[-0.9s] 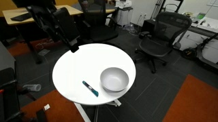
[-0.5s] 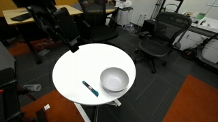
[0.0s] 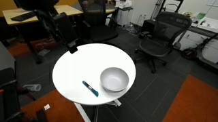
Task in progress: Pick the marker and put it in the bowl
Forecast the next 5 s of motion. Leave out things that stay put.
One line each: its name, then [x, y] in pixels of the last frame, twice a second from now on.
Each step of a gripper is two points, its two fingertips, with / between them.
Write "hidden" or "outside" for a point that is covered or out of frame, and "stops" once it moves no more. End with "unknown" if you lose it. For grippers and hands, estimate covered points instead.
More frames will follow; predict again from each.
gripper: [75, 51]/[61, 41] [71, 57]/[67, 45] [67, 64]/[72, 50] [63, 72]/[74, 60] [70, 80]/[81, 69] [75, 87]/[86, 76] [76, 92]/[87, 81] [79, 94]/[90, 82] [83, 93]/[93, 82] [85, 94]/[95, 83] [90, 91]/[94, 87]

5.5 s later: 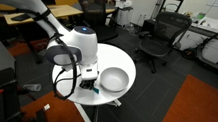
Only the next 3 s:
teal marker: [91, 87] [83, 78] [86, 70] [98, 66] [107, 65] [113, 67] [116, 68]
gripper: [90, 89]/[92, 87] [82, 80]/[84, 78] [86, 71]/[88, 69] [98, 67]/[100, 65] [109, 67]/[111, 64] [114, 70]/[115, 68] [117, 71]/[119, 67]

